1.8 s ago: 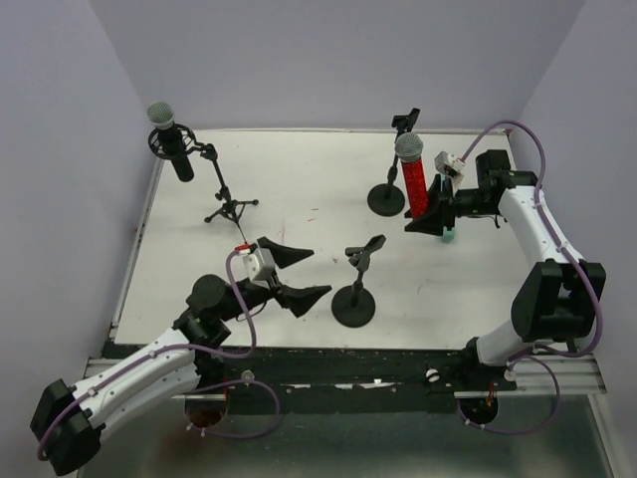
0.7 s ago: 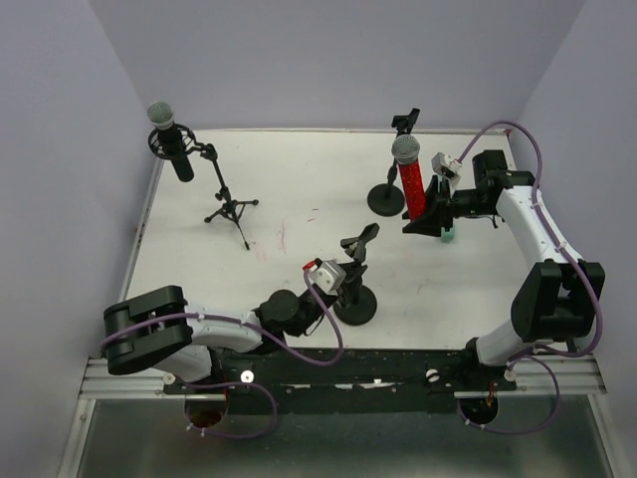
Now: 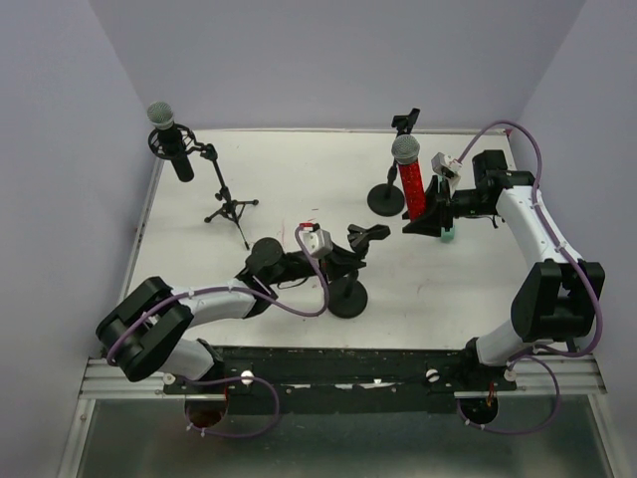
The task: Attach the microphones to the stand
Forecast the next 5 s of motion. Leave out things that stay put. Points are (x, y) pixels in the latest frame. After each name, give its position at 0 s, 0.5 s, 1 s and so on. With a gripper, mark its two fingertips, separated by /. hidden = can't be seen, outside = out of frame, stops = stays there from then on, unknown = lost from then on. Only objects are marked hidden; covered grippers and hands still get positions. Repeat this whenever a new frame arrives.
red microphone: (411, 177) (410, 177) (409, 184) (411, 192) (407, 197) (403, 201) (394, 210) (385, 219) (385, 218) (377, 224) (370, 228)
robot's left gripper: (366, 261)/(366, 261) (358, 258)/(363, 280) (317, 248)/(332, 284) (328, 225)/(344, 261) (346, 228)/(359, 264) (350, 233)/(358, 256) (352, 238)/(357, 255) (349, 233)/(358, 262) (353, 248)/(354, 252) (353, 247)/(355, 254) (350, 240)/(356, 259)
robot's right gripper: (403, 229)/(402, 217) (403, 229)/(402, 217) (402, 234)/(400, 221) (402, 239)/(400, 224) (398, 242)/(395, 227) (395, 247)/(392, 231) (392, 260)/(387, 244) (384, 264)/(380, 248) (384, 262)/(379, 246) (377, 272)/(372, 256) (372, 272)/(366, 256)

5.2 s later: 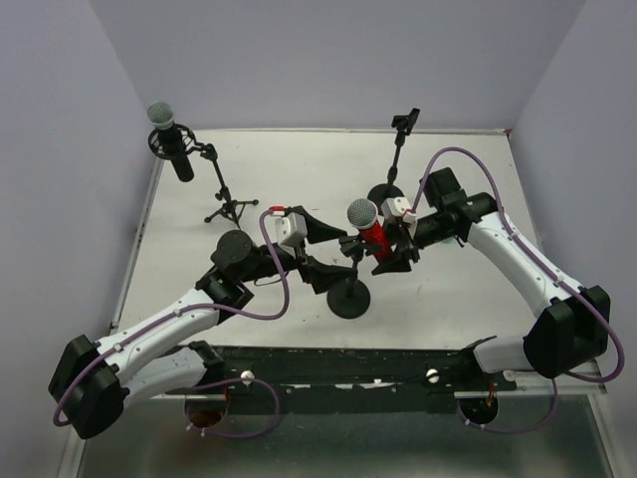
red microphone: (369, 228) (371, 228) (373, 227) (367, 222) (319, 154) (295, 120) (293, 126) stops
black round-base microphone stand: (352, 280) (353, 279) (354, 278) (348, 274) (311, 215) (292, 185) stops
robot's left gripper: (348, 234)/(358, 268) (325, 253)/(337, 287) (347, 246)/(359, 276) (367, 255)/(367, 255) (323, 200)/(323, 200) (295, 154)/(295, 154) (288, 161)/(301, 170) (272, 179)/(298, 193) (250, 200)/(279, 214) (239, 229)/(270, 247) (240, 230)/(271, 248)
robot's right gripper: (372, 274)/(365, 254) (383, 270)/(376, 236) (392, 259)/(389, 227) (395, 258)/(393, 225) (400, 256)/(399, 224) (401, 256)/(399, 224) (401, 259)/(398, 229) (403, 256)/(402, 226) (403, 225)/(412, 200) (391, 171)/(404, 157) (388, 154)/(391, 151)

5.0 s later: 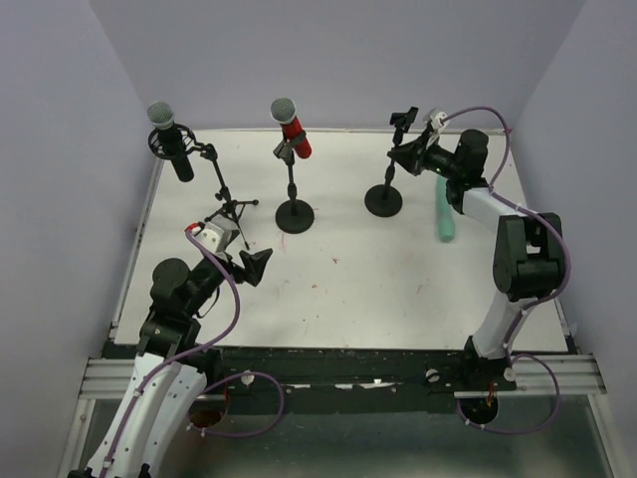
black round-base microphone stand: (390, 170) (371, 203) (369, 231) (368, 241) (367, 241) (367, 242) (367, 244) (359, 262) stops
robot's left gripper: (240, 230)/(271, 248) (240, 230)/(271, 248) (242, 230)/(272, 248) (263, 235)/(287, 261) (326, 247)/(344, 275) (364, 209)/(385, 228) (382, 221)/(382, 221) (376, 245)/(376, 245) (358, 245)/(364, 270) (280, 223)/(306, 245) (262, 267)/(285, 278)
robot's right gripper: (388, 152)/(390, 150) (381, 176)/(381, 176) (366, 212)/(368, 209) (364, 253)/(373, 231) (406, 241)/(418, 219) (420, 235)/(433, 218) (420, 236)/(433, 219) (420, 236)/(433, 220) (421, 237)/(434, 221) (443, 214)/(465, 214) (437, 200)/(457, 202)

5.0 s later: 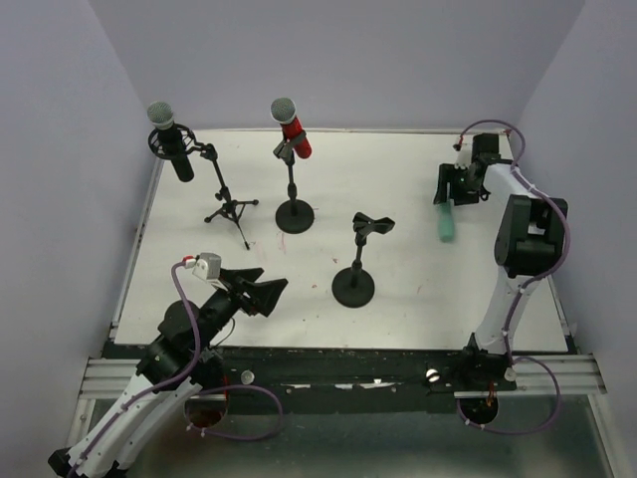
mint green microphone: (445, 207) (447, 209) (461, 196) (476, 178) (483, 181) (490, 184) (484, 194) (478, 197) (478, 200) (465, 184) (425, 154)
robot's left gripper: (263, 269)/(285, 279) (266, 276)/(288, 284) (299, 286)/(308, 302) (320, 251)/(319, 282) (411, 207)/(419, 217) (426, 205)/(439, 206) (419, 202)/(433, 206) (447, 210)/(456, 213) (448, 217)/(453, 218) (437, 217)/(441, 220) (397, 184)/(403, 192)
robot's right gripper: (435, 202)/(456, 204) (441, 210)/(450, 210) (469, 194)/(478, 185) (477, 185)/(481, 169) (476, 188)/(476, 173) (490, 184)/(490, 169) (475, 196)/(475, 181) (470, 201)/(471, 185) (470, 203)/(470, 189) (460, 228)/(471, 182) (440, 225)/(466, 177)

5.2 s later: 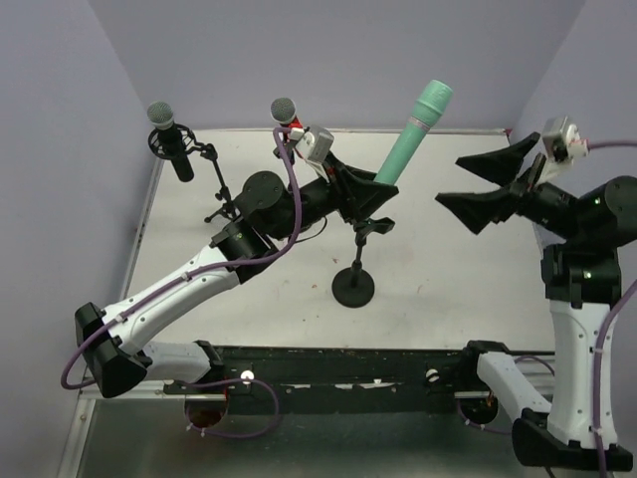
mint green microphone: (409, 142) (428, 140) (447, 138) (459, 143) (456, 154) (440, 178) (423, 197) (414, 204) (406, 209) (396, 214) (389, 215)
robot's left gripper: (389, 178)/(397, 185) (428, 173)/(437, 181) (433, 174)/(442, 183) (437, 182)/(446, 191) (411, 181)/(433, 211) (339, 220)/(351, 264) (350, 225)/(360, 264) (356, 207)/(368, 244) (368, 221)/(369, 227) (367, 222)/(369, 230) (362, 227)/(365, 235)
robot's right gripper: (438, 189)/(457, 157) (449, 144)/(448, 135) (449, 136)/(447, 133) (448, 131)/(447, 130) (443, 140)/(443, 134) (426, 182)/(426, 168) (407, 201)/(405, 186) (398, 211)/(395, 196) (395, 215)/(393, 200) (377, 230)/(373, 215) (374, 224)/(370, 209)

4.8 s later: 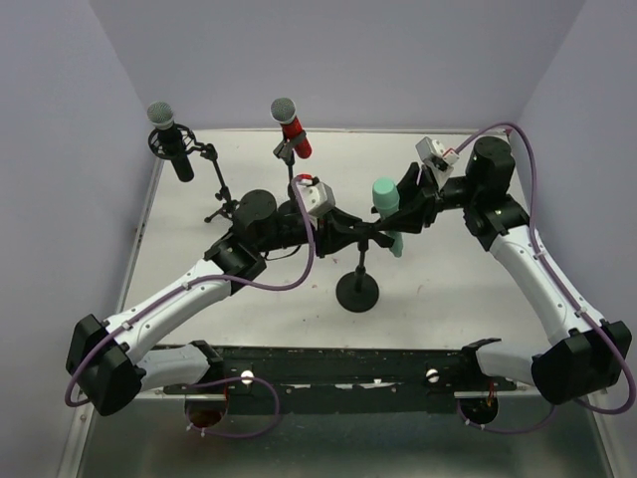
black round-base microphone stand: (361, 270) (367, 279) (371, 283) (370, 286) (371, 285) (383, 277) (379, 275) (379, 274) (377, 273) (356, 259) (348, 209)
mint green microphone: (389, 215) (388, 214) (386, 219) (385, 219) (386, 220) (403, 214) (387, 210) (386, 209) (386, 207) (366, 194) (362, 142)
robot's left gripper: (364, 226)/(367, 234) (358, 226)/(362, 234) (361, 226)/(365, 234) (358, 222)/(369, 241) (343, 217)/(360, 248) (340, 249)/(356, 279) (368, 248)/(390, 278) (376, 253)/(391, 263) (386, 250)/(386, 251) (364, 240)/(364, 240) (356, 185)/(356, 185)
robot's right gripper: (375, 226)/(371, 210) (372, 222)/(368, 209) (370, 222)/(367, 210) (369, 221)/(366, 209) (370, 222)/(367, 208) (371, 233)/(367, 205) (377, 236)/(375, 206) (383, 234)/(383, 203) (386, 233)/(388, 202) (400, 222)/(405, 192) (412, 227)/(421, 202)

